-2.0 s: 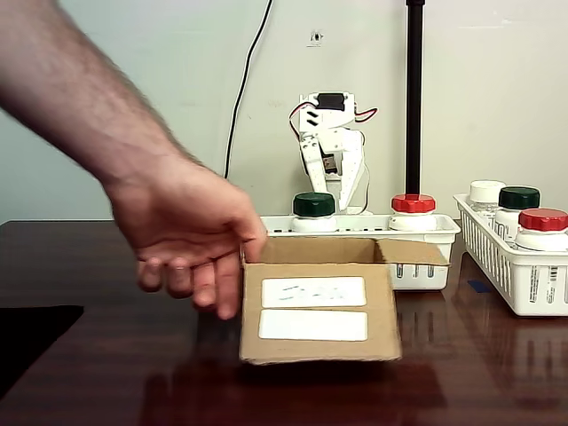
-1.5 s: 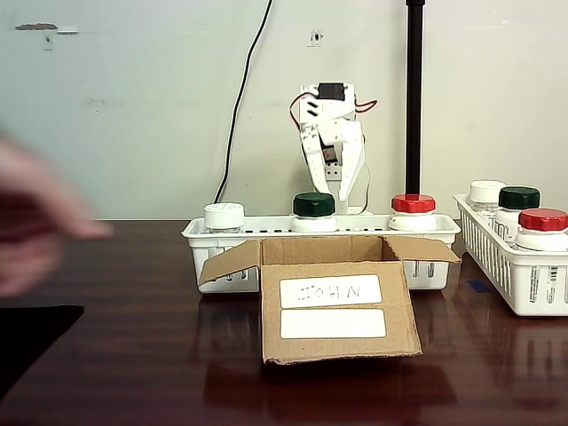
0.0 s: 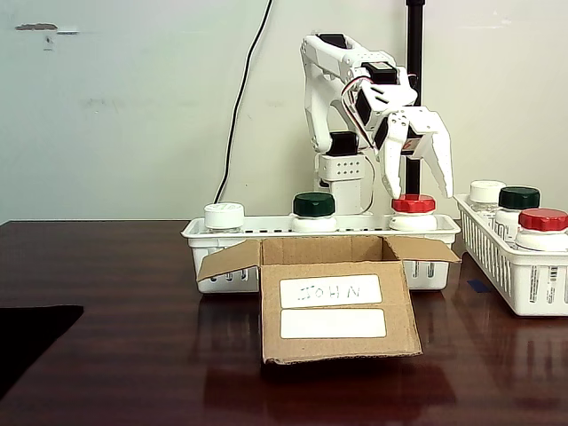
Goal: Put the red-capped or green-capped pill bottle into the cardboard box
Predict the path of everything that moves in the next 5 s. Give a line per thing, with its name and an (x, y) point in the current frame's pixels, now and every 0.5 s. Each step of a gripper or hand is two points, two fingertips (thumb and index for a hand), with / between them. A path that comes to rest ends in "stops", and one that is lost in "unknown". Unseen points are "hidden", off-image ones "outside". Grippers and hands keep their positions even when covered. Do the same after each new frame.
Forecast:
red-capped pill bottle: (413, 241) (410, 241) (408, 240) (391, 238) (366, 237) (368, 239) (370, 241) (370, 241) (370, 241) (377, 212) (384, 183)
green-capped pill bottle: (517, 231) (517, 231) (517, 231) (508, 185) (471, 107) (379, 178) (286, 249) (284, 263) (281, 276) stops
white robot gripper: (396, 198)/(449, 197) (382, 216)/(433, 215) (387, 211)/(435, 208) (381, 197)/(415, 194) (373, 174)/(388, 174) (363, 180)/(400, 178) (353, 185)/(411, 183) (348, 202)/(408, 198) (343, 219)/(405, 213) (351, 194)/(410, 190) (359, 168)/(415, 167)
human hand: outside outside outside (497, 87)/(508, 70) (462, 84)/(488, 70) (371, 157)/(399, 143) (280, 231)/(310, 216) outside outside outside outside

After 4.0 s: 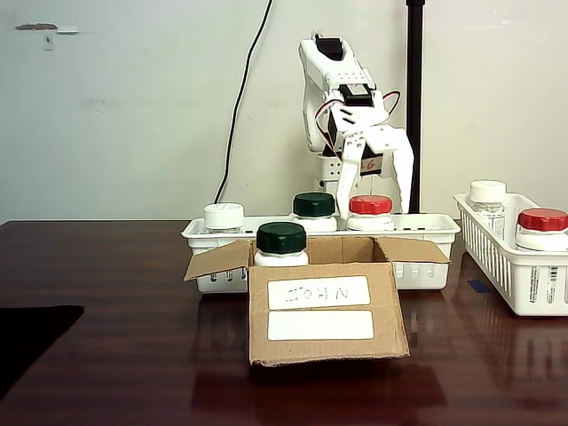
red-capped pill bottle: (370, 241) (377, 212) (384, 183) (381, 163) (348, 180) (351, 204) (354, 228) (354, 245) (353, 242) (351, 243) (344, 272)
white robot gripper: (343, 219)/(405, 213) (351, 194)/(410, 190) (359, 168)/(415, 167) (356, 151)/(411, 152) (320, 168)/(381, 169) (321, 194)/(384, 195) (323, 220)/(387, 222) (323, 239)/(388, 241) (322, 234)/(386, 236) (317, 221)/(385, 224) (305, 220)/(382, 225)

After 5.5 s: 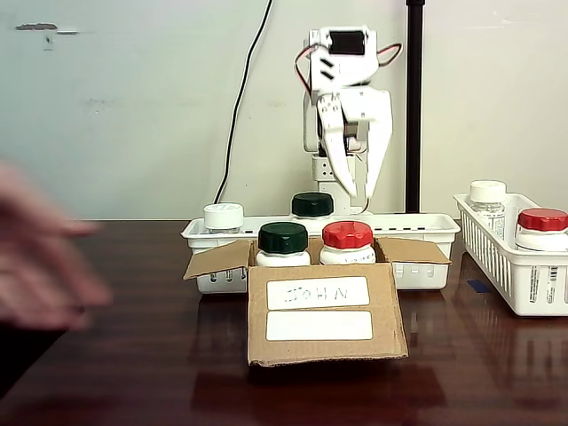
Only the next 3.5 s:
cardboard box with white labels: (320, 301) (315, 302) (75, 286) hidden hidden hidden hidden hidden
red-capped pill bottle: (347, 275) (343, 275) (85, 255) hidden hidden hidden hidden hidden
white robot gripper: (353, 196)/(368, 198) (319, 99)/(331, 100) (340, 101)/(350, 102) (360, 142)/(370, 143) (371, 185)/(382, 186) (375, 227)/(388, 227) (375, 227)/(388, 227) (375, 227)/(382, 226)
human hand: (98, 227)/(108, 299) (228, 248)/(243, 316) outside outside outside outside outside outside

